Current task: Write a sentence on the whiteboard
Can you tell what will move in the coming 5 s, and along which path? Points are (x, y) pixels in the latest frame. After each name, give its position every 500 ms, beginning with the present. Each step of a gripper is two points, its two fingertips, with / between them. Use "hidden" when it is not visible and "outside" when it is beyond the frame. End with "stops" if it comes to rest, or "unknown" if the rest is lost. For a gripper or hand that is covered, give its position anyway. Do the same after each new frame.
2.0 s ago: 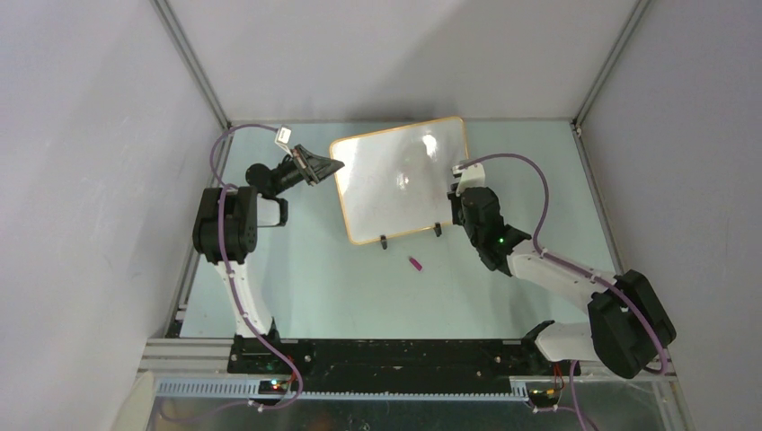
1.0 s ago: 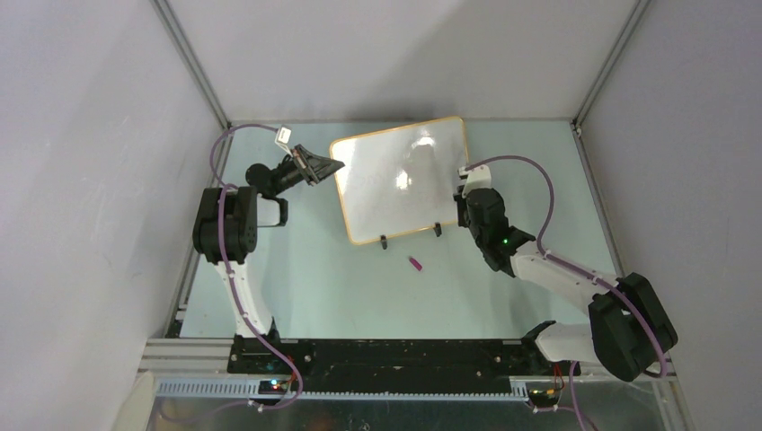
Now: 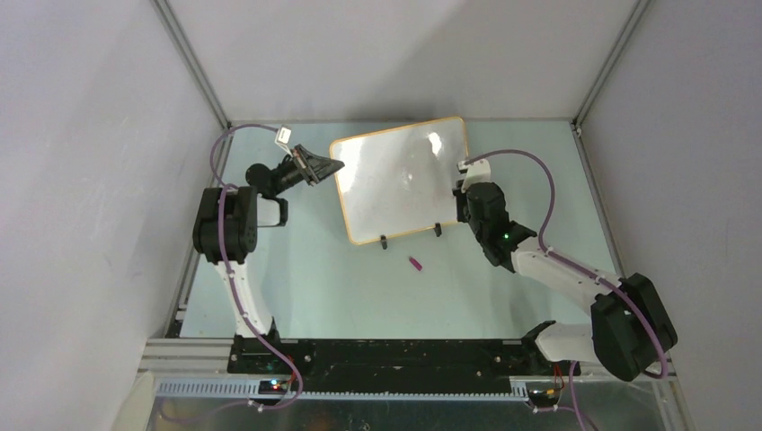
white marker pen: (457, 188) (467, 192) (469, 194) (468, 199) (469, 203) (466, 214) (473, 220) (480, 224) (484, 224) stops
robot's left gripper: (344, 163)/(344, 163) (344, 163)/(344, 163) (346, 163)/(347, 164) (341, 164)/(345, 167) (318, 169)/(324, 169) (308, 198)/(317, 197) (305, 213)/(322, 208) (291, 250)/(314, 228) (338, 260)/(363, 240) (399, 261)/(416, 246) (411, 274)/(425, 260)
robot's right gripper: (462, 195)/(463, 195) (470, 192)/(472, 192) (472, 193)/(474, 193) (469, 195)/(471, 195) (468, 199)/(469, 199) (467, 211)/(469, 210) (475, 218)/(477, 218) (480, 221)/(481, 221) (484, 224)/(486, 224) (487, 223)/(489, 223) (491, 221)/(493, 222)

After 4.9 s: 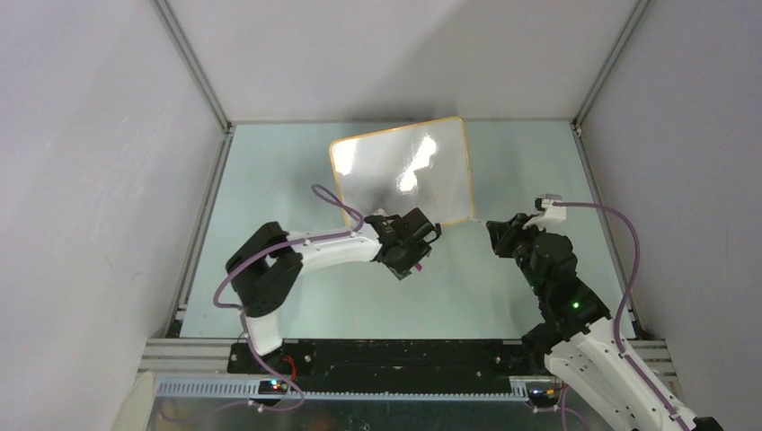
magenta marker cap: (416, 263) (416, 263) (416, 263) hidden (385, 265) (385, 252) (387, 245) stops
white marker pen: (489, 224) (492, 223) (495, 223) (493, 223) (475, 233) (443, 239) (421, 243) (417, 241) (413, 235) (410, 233) (406, 233)
robot's left gripper: (410, 271)/(425, 255) (412, 273)/(423, 262) (411, 271)/(416, 266) (404, 268)/(404, 268) (387, 271)/(387, 271) (385, 263)/(385, 263) (384, 244)/(384, 244) stops
robot's right gripper: (490, 222)/(492, 222) (494, 221)/(495, 221) (497, 220)/(499, 221) (496, 221)/(498, 221) (479, 230)/(480, 230) (452, 232)/(453, 231) (425, 237)/(426, 235) (422, 233)/(423, 232) (419, 226)/(421, 224) (416, 225)/(417, 224) (410, 227)/(412, 225)

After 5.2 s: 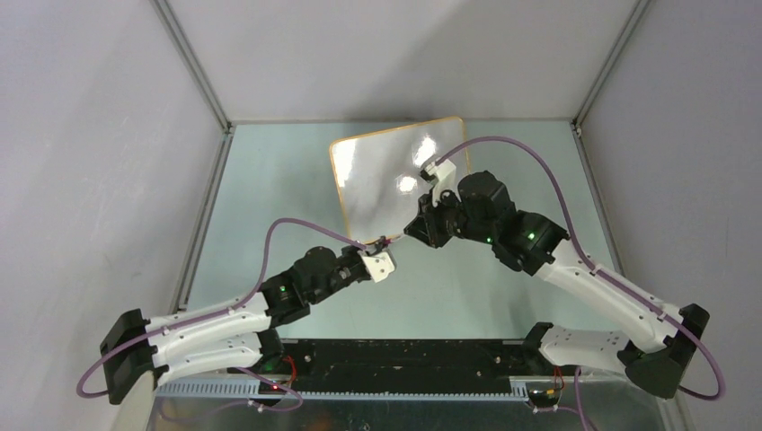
magenta marker cap: (386, 243) (386, 253) (391, 263) (394, 269) hidden hidden (416, 276) (428, 279) (434, 279) (435, 273) (424, 261)
white marker pen: (405, 233) (396, 243) (399, 252) (401, 257) hidden hidden hidden (424, 264) (427, 264) (434, 259) (439, 251)
robot's left gripper: (387, 243)/(387, 243) (387, 252)/(387, 252) (390, 260)/(390, 260) (406, 263)/(406, 263) (416, 281)/(416, 281) (413, 277)/(414, 278) (416, 264)/(421, 271) (393, 252)/(407, 269) (368, 257)/(389, 279) (345, 240)/(375, 255) (306, 229)/(340, 228)
robot's right gripper: (406, 228)/(407, 227) (396, 240)/(398, 239) (395, 247)/(397, 246) (408, 251)/(409, 250) (417, 270)/(418, 269) (415, 267)/(417, 266) (417, 266)/(419, 265) (427, 265)/(429, 264) (434, 255)/(436, 254) (432, 263)/(434, 262) (440, 237)/(442, 236)

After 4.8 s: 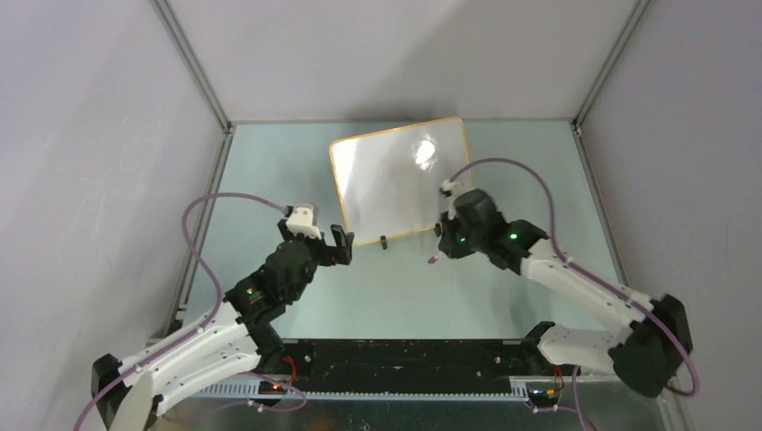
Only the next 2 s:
magenta marker cap: (432, 260) (406, 265) stops
white marker pen: (444, 248) (426, 257) (427, 260) stops
robot's left gripper: (317, 229)/(351, 232) (295, 229)/(328, 222) (294, 230)/(326, 222) (289, 229)/(321, 220) (263, 225)/(297, 215)
robot's right gripper: (441, 246)/(443, 246) (428, 251)/(429, 252) (426, 242)/(438, 251) (449, 227)/(472, 235) (490, 215)/(523, 220)

